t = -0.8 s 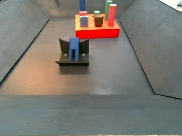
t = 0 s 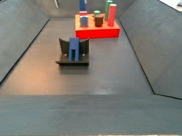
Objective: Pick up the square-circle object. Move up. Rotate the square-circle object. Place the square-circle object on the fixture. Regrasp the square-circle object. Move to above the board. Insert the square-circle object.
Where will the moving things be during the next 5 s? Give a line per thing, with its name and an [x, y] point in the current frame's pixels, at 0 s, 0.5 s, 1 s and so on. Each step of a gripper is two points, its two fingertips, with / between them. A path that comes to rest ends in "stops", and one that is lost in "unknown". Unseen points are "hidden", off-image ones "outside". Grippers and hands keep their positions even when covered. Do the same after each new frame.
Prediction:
blue two-pronged square-circle object: [74, 49] [74, 49] [74, 49] [74, 49] [74, 49] [74, 49] [75, 49] [74, 46] [68, 32] [60, 14] [53, 2]
gripper: [60, 6]/[83, 3] [59, 6]/[84, 3] [59, 5]/[85, 3] [59, 3]/[85, 2] [61, 14]/[86, 12] [64, 32]/[86, 30] [65, 44]/[86, 42] [70, 47]/[79, 46] [63, 32]/[73, 31] [54, 11]/[66, 11] outside

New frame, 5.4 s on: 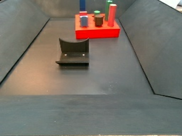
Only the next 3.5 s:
gripper: outside outside outside outside outside outside outside [103, 4]/[108, 4]

